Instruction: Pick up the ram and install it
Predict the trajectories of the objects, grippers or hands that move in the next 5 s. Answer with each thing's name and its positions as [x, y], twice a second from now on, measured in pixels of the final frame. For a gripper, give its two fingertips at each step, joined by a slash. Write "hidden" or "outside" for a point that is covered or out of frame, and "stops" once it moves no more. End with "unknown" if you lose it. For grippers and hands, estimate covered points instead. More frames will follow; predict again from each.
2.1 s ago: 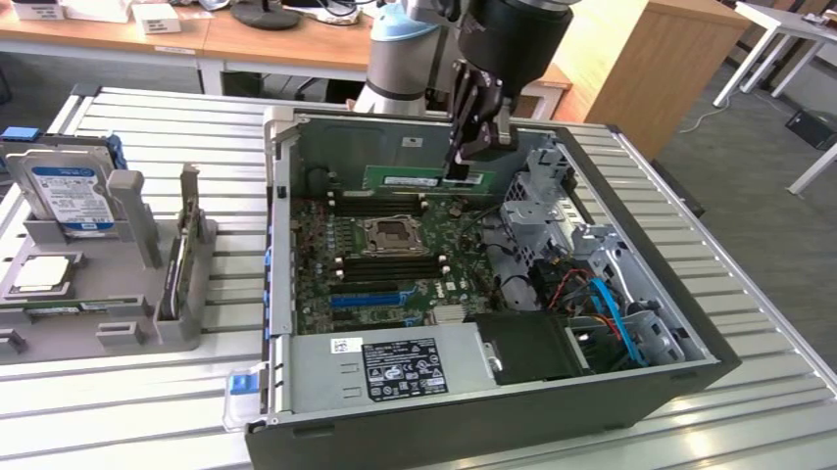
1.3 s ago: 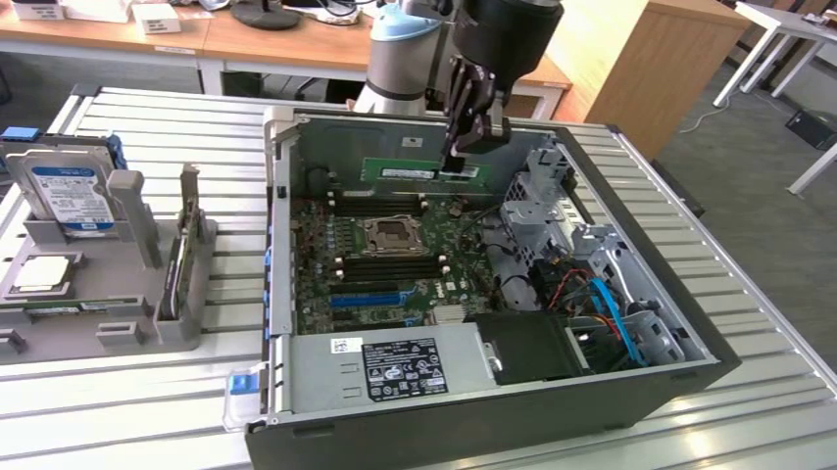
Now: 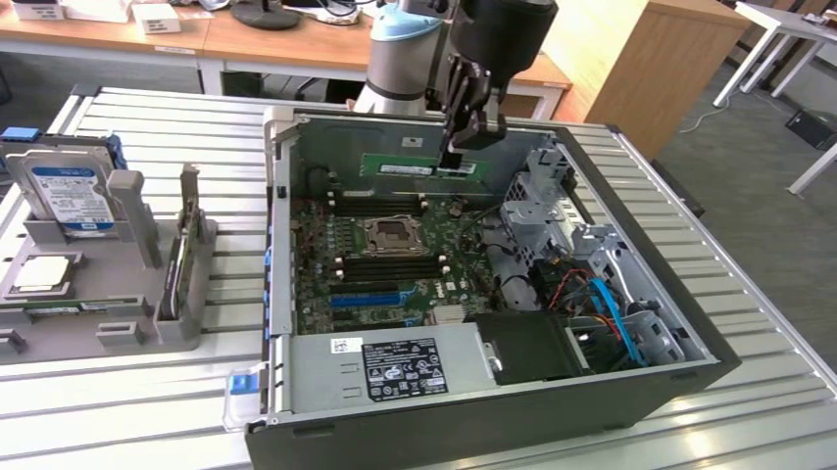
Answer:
green RAM stick: [424, 167] [422, 174] [420, 180] [418, 187] stops
black robot gripper: [449, 168]/[449, 163] [447, 175]/[447, 170] [445, 181]/[445, 176] [443, 188]/[443, 183] [442, 188]/[442, 182] stops

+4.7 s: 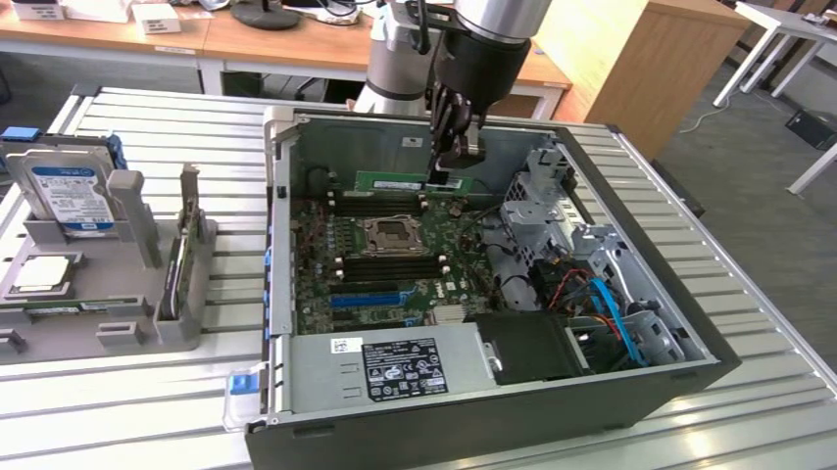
green RAM stick: [413, 183] [412, 186] [412, 191] [411, 196] [409, 202] [408, 207] [408, 209] [407, 212] [407, 214] stops
black robot gripper: [437, 184]/[437, 179] [436, 187]/[436, 182] [435, 192]/[435, 187] [433, 197]/[433, 192] [431, 203]/[431, 197] [430, 207]/[430, 202] [430, 209]/[430, 204] [429, 212]/[429, 206] [428, 214]/[428, 208] stops

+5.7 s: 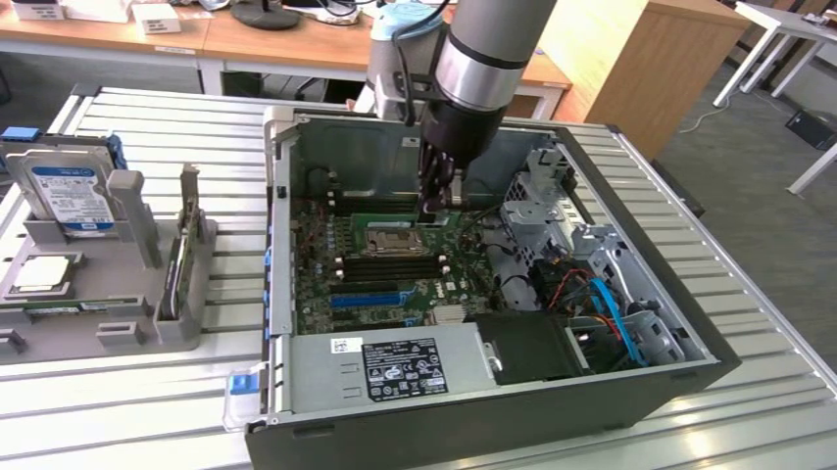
green RAM stick: [405, 223] [405, 224] [405, 226] [405, 227] [405, 229] [405, 232] [405, 234] [404, 237] stops
black robot gripper: [426, 223]/[426, 218] [426, 224]/[426, 219] [426, 226]/[426, 220] [426, 227]/[426, 221] [426, 229]/[426, 224] [425, 232]/[425, 226] [424, 234]/[424, 229] [423, 237]/[423, 232] stops

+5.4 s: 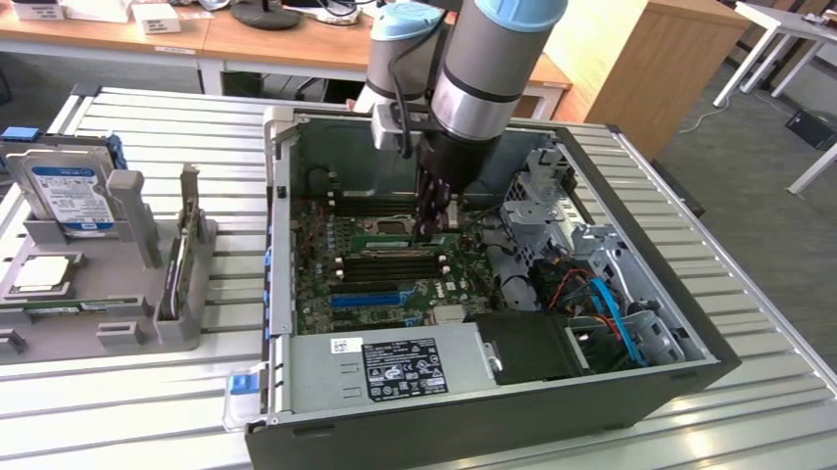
green RAM stick: [403, 243] [402, 246] [401, 248] [400, 250] [399, 251] [398, 253] [398, 255] stops
black robot gripper: [421, 243]/[421, 238] [420, 246]/[420, 240] [419, 248]/[419, 243] [418, 250]/[418, 244] [417, 251]/[417, 246] [417, 253]/[417, 248] [416, 255]/[416, 250] stops

